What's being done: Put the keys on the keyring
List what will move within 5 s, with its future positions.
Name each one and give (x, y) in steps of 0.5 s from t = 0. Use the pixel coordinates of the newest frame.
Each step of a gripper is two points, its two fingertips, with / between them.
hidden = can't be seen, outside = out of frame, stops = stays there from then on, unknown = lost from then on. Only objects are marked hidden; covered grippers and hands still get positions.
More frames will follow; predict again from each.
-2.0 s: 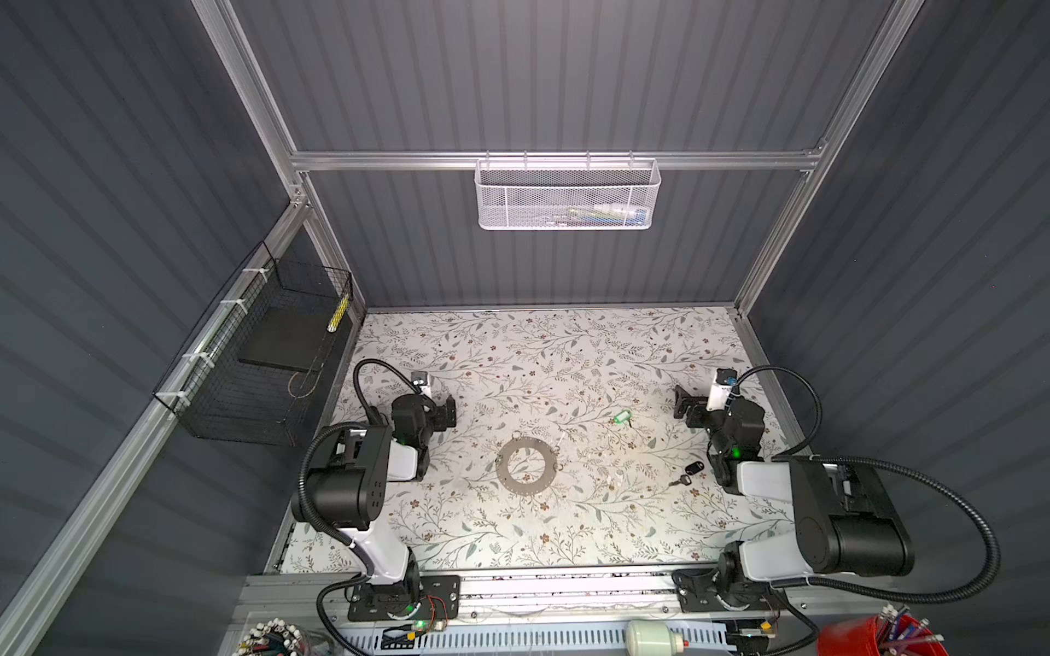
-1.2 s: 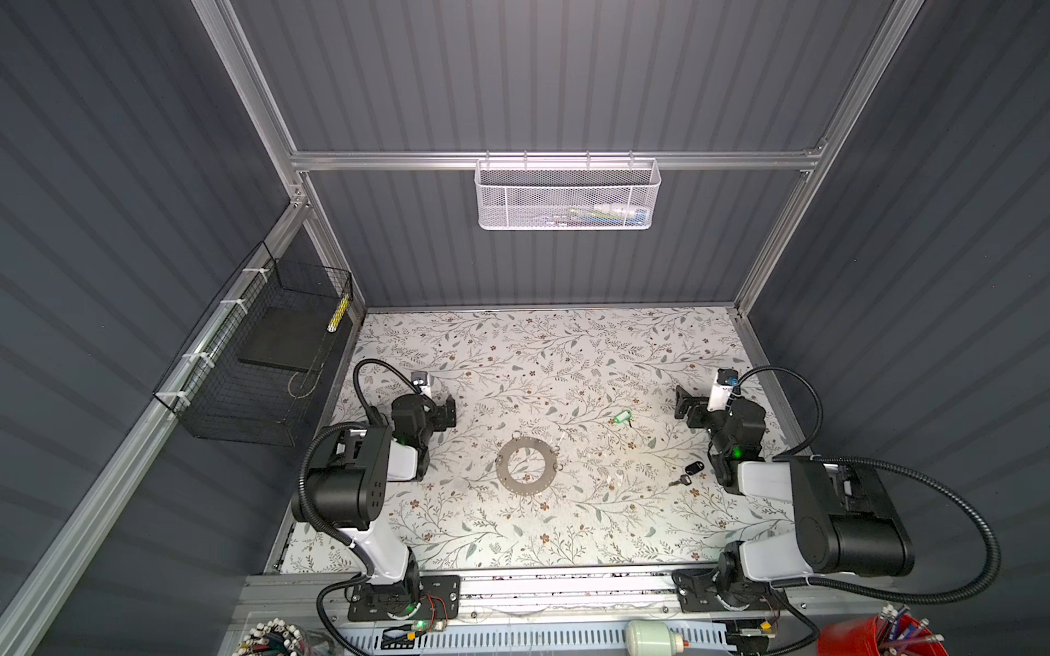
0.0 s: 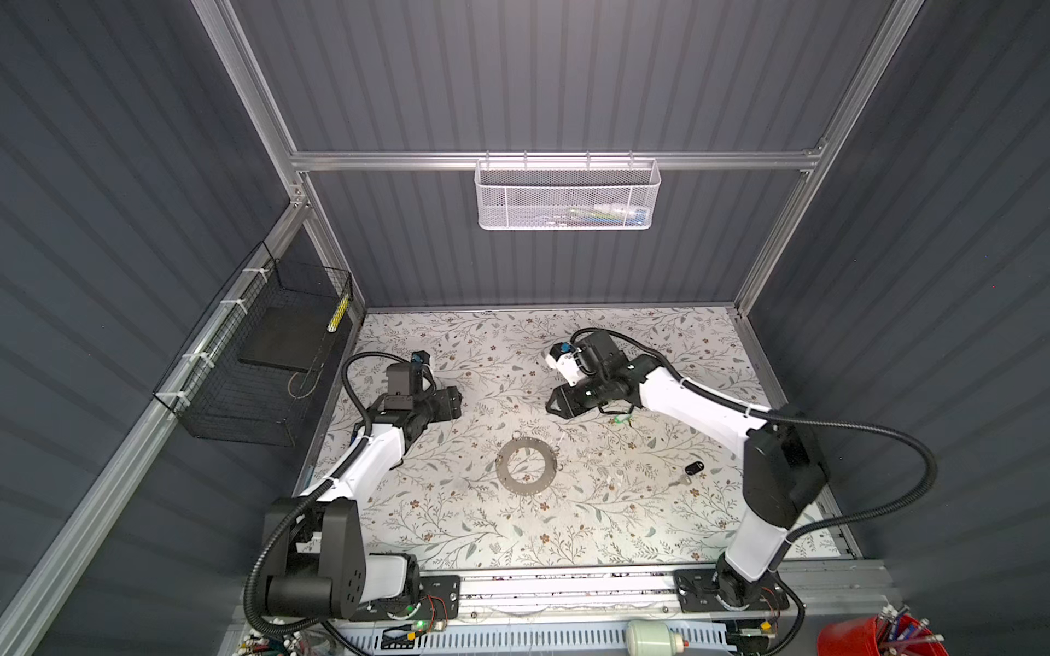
large flat metal keyring: (527, 466) (527, 466) (527, 466) (527, 466) (527, 466) (527, 466) (527, 467) (527, 469) (528, 466) (528, 424) (553, 425)
robot's left gripper: (430, 401)/(459, 397) (440, 404)/(464, 400) (441, 406)/(464, 401) (442, 406)/(464, 401) (442, 410)/(464, 405) (442, 410)/(464, 405) (442, 411)/(464, 405) (442, 412)/(464, 407) (441, 407)/(463, 402) (437, 384)/(459, 383) (483, 383)/(496, 395)
robot's right gripper: (547, 409)/(558, 405) (530, 434)/(539, 430) (516, 426)/(524, 423) (515, 433)/(522, 431) (514, 432)/(521, 430) (515, 437)/(522, 435) (514, 439)/(519, 437) (516, 440)/(516, 440) (520, 438)/(520, 438) (534, 402)/(534, 402) (542, 396)/(542, 396)

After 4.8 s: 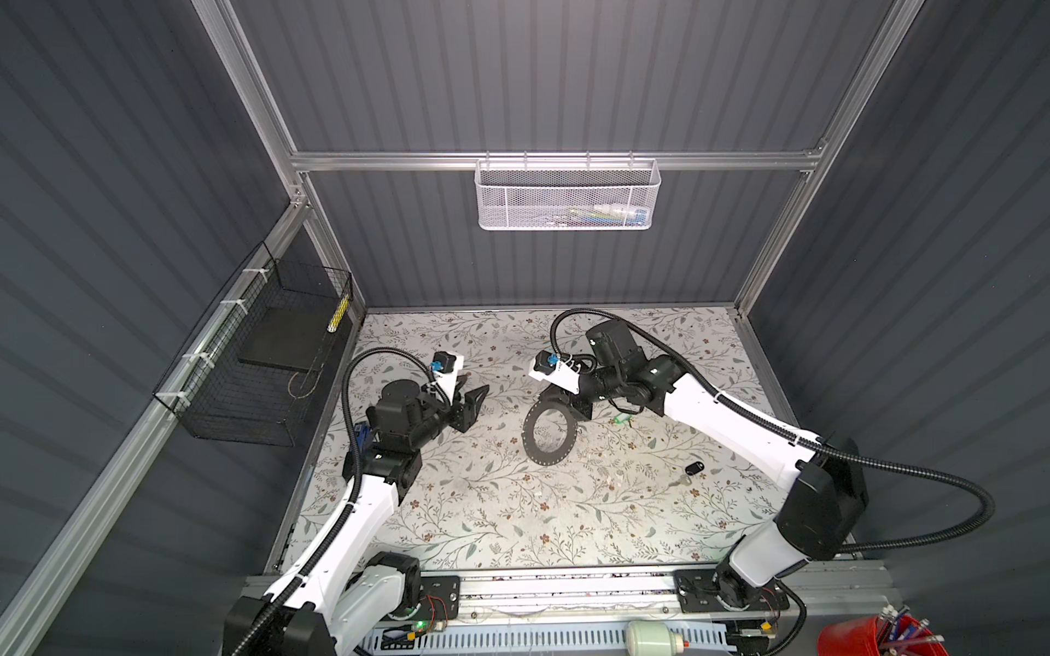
robot's left gripper: (466, 377)/(486, 386) (498, 395)/(506, 407) (525, 402)/(529, 411) (532, 399)/(536, 409) (539, 399)/(542, 407) (543, 402)/(543, 403) (547, 399)/(547, 399) (551, 389)/(551, 389) (556, 394)/(556, 395) stops
robot's right gripper: (540, 399)/(541, 398) (543, 392)/(543, 392) (543, 395)/(543, 394) (544, 398)/(544, 398) (545, 399)/(545, 399) (546, 402)/(546, 401) (562, 403)/(565, 385) (568, 402)/(572, 384) (567, 398)/(568, 387) (564, 401)/(565, 393) (564, 400)/(564, 399)

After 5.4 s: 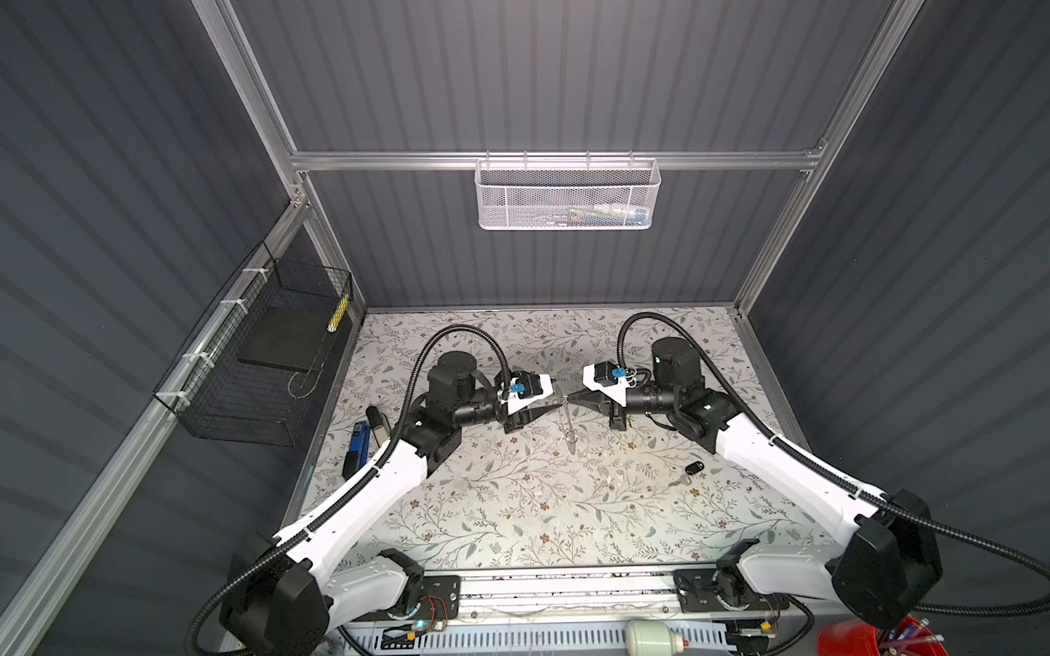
robot's left gripper: (554, 382)/(559, 403) (554, 390)/(556, 406) (568, 399)/(570, 411) (572, 404)/(573, 405) (574, 401)/(574, 401) (571, 383)/(571, 384) (574, 384)/(574, 384) (575, 386)/(575, 386) (572, 377)/(576, 395) (567, 386)/(569, 401) (577, 392)/(578, 403)
robot's right gripper: (568, 400)/(568, 399) (574, 406)/(574, 405) (574, 407)/(574, 407) (574, 407)/(574, 407) (590, 404)/(595, 386) (588, 402)/(592, 387) (581, 390)/(583, 382) (578, 389)/(579, 385) (579, 392)/(579, 391) (584, 402)/(584, 402) (582, 404)/(582, 404)

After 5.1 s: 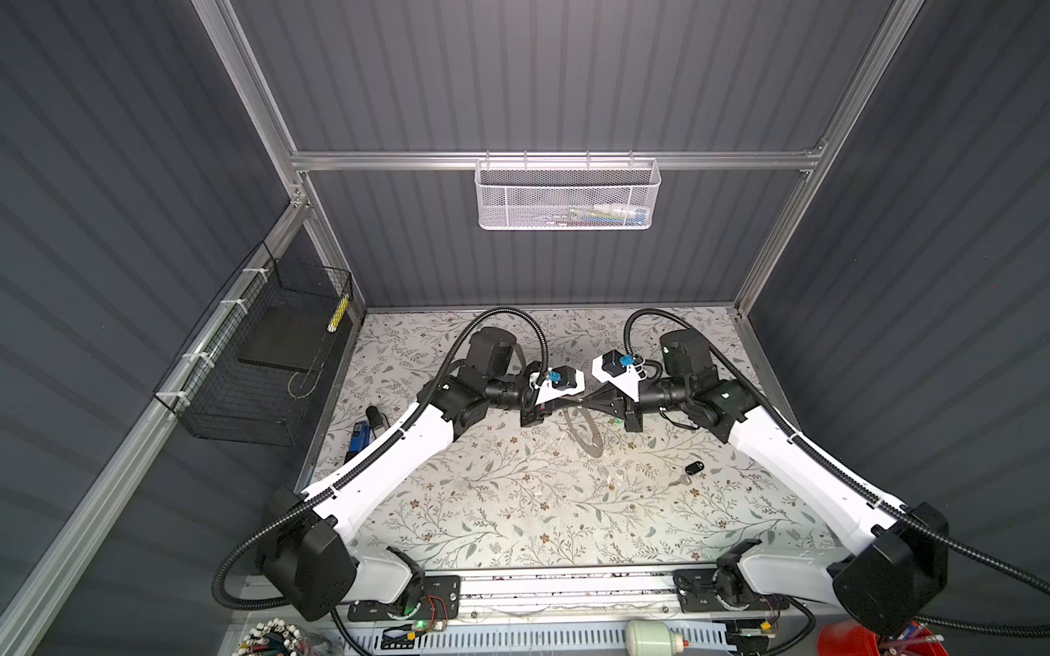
robot's right gripper: (582, 404)/(582, 404) (581, 404)/(581, 404) (597, 414)/(601, 392) (601, 425)/(606, 402) (591, 421)/(595, 405) (588, 410)/(590, 401) (584, 407)/(587, 398) (585, 407)/(585, 406) stops

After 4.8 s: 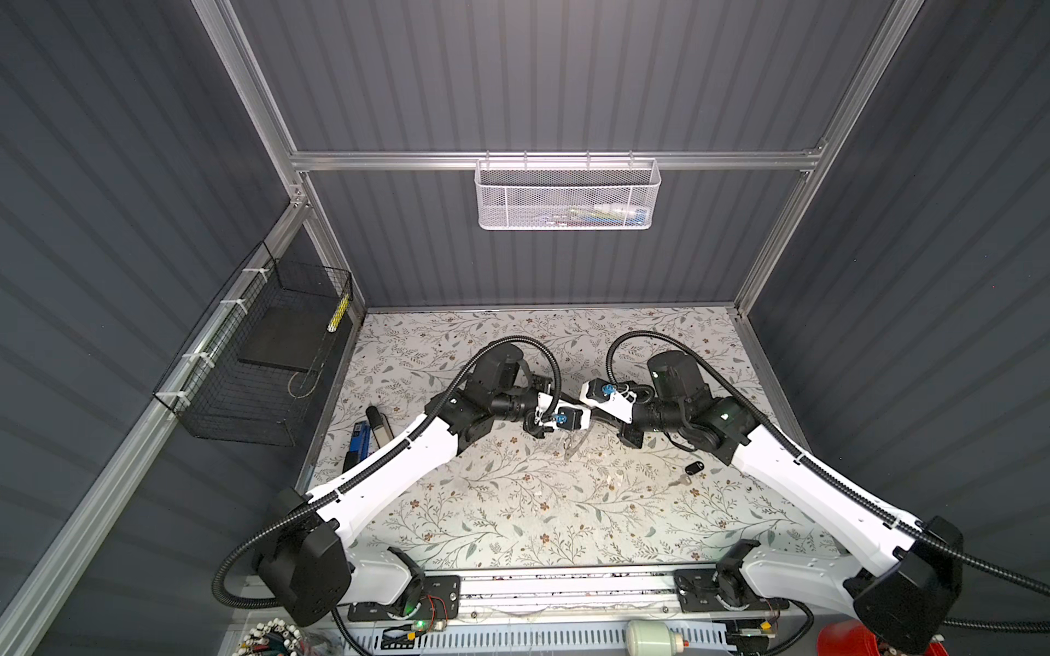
large flat metal keyring: (581, 436) (579, 435) (581, 423) (581, 405) (582, 409) (579, 412) (577, 414) (578, 422) stops
robot's left gripper: (584, 404)/(583, 413) (587, 407)/(586, 409) (584, 394)/(584, 394) (581, 380)/(581, 381) (582, 381)/(582, 381) (583, 383)/(583, 383) (583, 384)/(583, 385) (575, 376)/(575, 393) (580, 388)/(579, 403) (583, 394)/(582, 402) (584, 399)/(583, 400)
robot's right gripper: (589, 415)/(589, 415) (589, 413)/(589, 413) (598, 412)/(604, 396) (598, 404)/(602, 392) (590, 395)/(593, 387) (585, 389)/(588, 383) (584, 388)/(584, 387) (591, 394)/(591, 394) (590, 399)/(590, 399) stops

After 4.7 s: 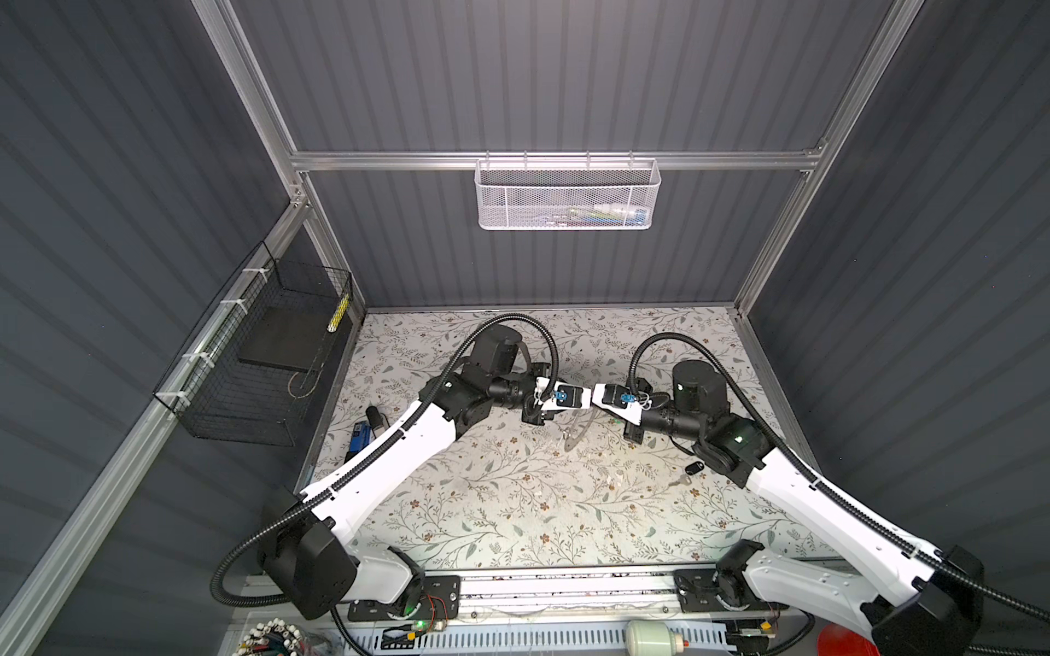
key with black tag: (687, 474) (687, 474) (687, 474) (687, 474) (687, 474) (687, 474) (687, 474) (687, 475) (685, 476) (679, 478) (658, 481)
robot's left gripper: (584, 395)/(583, 403) (584, 400)/(584, 400) (579, 407)/(579, 407) (580, 403)/(580, 403) (575, 395)/(575, 396) (567, 391)/(567, 391) (562, 397)/(562, 397) (570, 400)/(571, 401) stops
robot's right gripper: (588, 402)/(588, 402) (587, 405)/(589, 397) (615, 414)/(626, 392) (614, 407)/(629, 389) (618, 392)/(635, 386) (634, 408)/(651, 409) (657, 441)/(677, 449) (669, 469)/(688, 480) (678, 471)/(700, 484) (668, 464)/(690, 475) (629, 466)/(649, 468)

